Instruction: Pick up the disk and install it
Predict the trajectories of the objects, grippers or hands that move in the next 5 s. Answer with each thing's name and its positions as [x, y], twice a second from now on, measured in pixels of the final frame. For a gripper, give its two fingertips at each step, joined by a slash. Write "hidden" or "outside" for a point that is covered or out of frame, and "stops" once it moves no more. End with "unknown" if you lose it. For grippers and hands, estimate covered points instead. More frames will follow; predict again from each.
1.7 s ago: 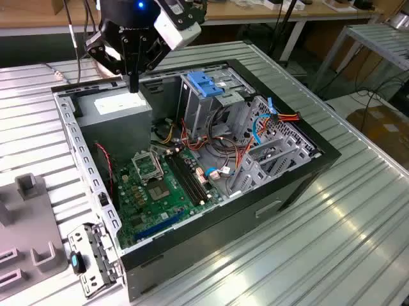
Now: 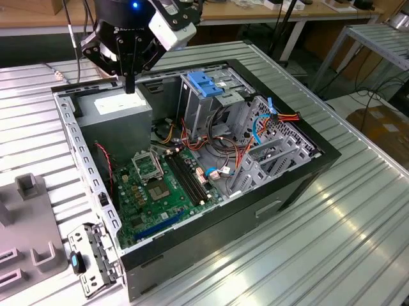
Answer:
gripper: [133, 93]/[132, 93] [132, 93]/[131, 93] [131, 93]/[131, 93] [130, 93]/[130, 94] [130, 94]/[129, 94] [128, 94]/[128, 94] [127, 94]/[127, 94] stops

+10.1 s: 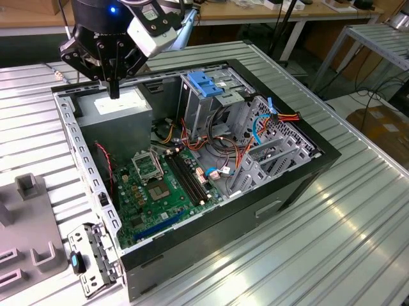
gripper: [118, 98]/[117, 98] [117, 98]/[117, 98] [117, 98]/[116, 99] [115, 99]/[115, 99] [114, 99]/[114, 99] [113, 99]/[113, 99] [112, 100]/[112, 100] [111, 100]/[111, 100] [110, 101]/[109, 101] stops

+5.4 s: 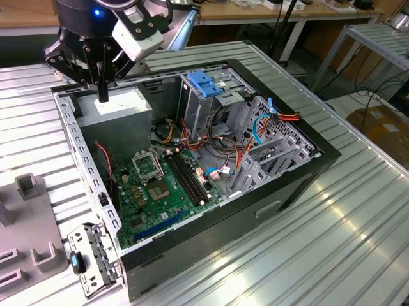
gripper: [107, 102]/[107, 102] [106, 102]/[106, 102] [106, 102]/[105, 102] [105, 103]/[104, 103] [104, 103]/[103, 103] [102, 104]/[102, 104] [101, 104]/[100, 104] [99, 105]/[99, 105] [98, 105]/[97, 105] stops

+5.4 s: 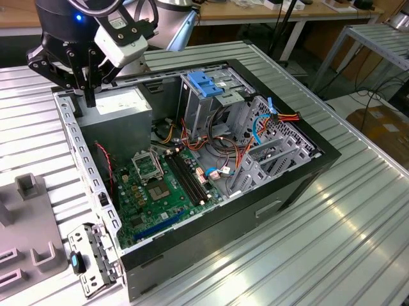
gripper: [95, 107]/[94, 107] [93, 107]/[93, 107] [92, 108]/[92, 108] [91, 108]/[91, 108] [90, 109]/[89, 109] [88, 109]/[87, 109] [86, 110]/[86, 110] [85, 110]/[85, 110] [84, 111]/[83, 111] [80, 112]/[80, 112] [75, 113]/[74, 113]

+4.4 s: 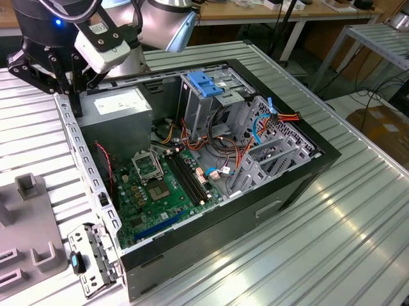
gripper: [81, 112]/[81, 112] [76, 113]/[76, 113] [67, 115]/[66, 115] [64, 115]/[63, 116] [63, 116]/[63, 116] [63, 116]/[63, 116] [58, 117]/[58, 117] [49, 119]/[49, 119] [26, 124]/[26, 124] [23, 125]/[22, 125] [20, 126]/[19, 126]

